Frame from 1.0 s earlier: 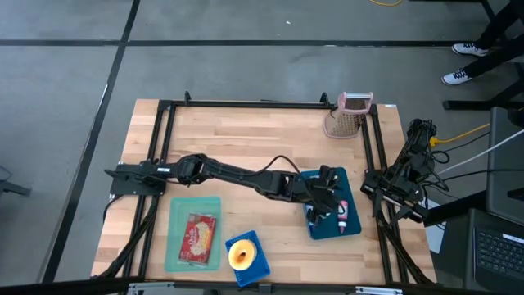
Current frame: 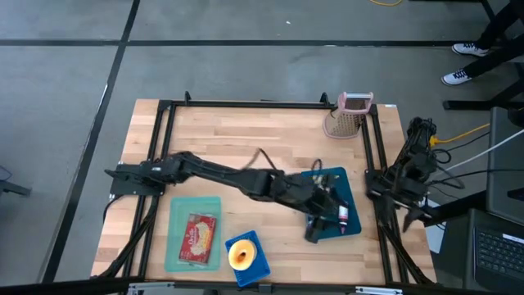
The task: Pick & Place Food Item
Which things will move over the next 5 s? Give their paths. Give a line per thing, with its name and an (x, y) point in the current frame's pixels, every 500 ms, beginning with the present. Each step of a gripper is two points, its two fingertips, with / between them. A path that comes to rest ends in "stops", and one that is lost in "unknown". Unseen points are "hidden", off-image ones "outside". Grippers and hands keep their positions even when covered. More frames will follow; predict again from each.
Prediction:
robot's left gripper: (352, 209)/(348, 225) (295, 215)/(289, 235) (259, 261)/(248, 279) (248, 255)/(238, 271) (204, 206)/(197, 220) (198, 205)/(192, 217) (203, 198)/(199, 211) (205, 196)/(201, 209) (191, 209)/(182, 221) stops
robot's right gripper: (399, 231)/(384, 224) (393, 230)/(379, 221) (390, 229)/(376, 220) (392, 231)/(378, 223) (385, 228)/(373, 219) (377, 231)/(365, 222) (376, 237)/(363, 229) stops

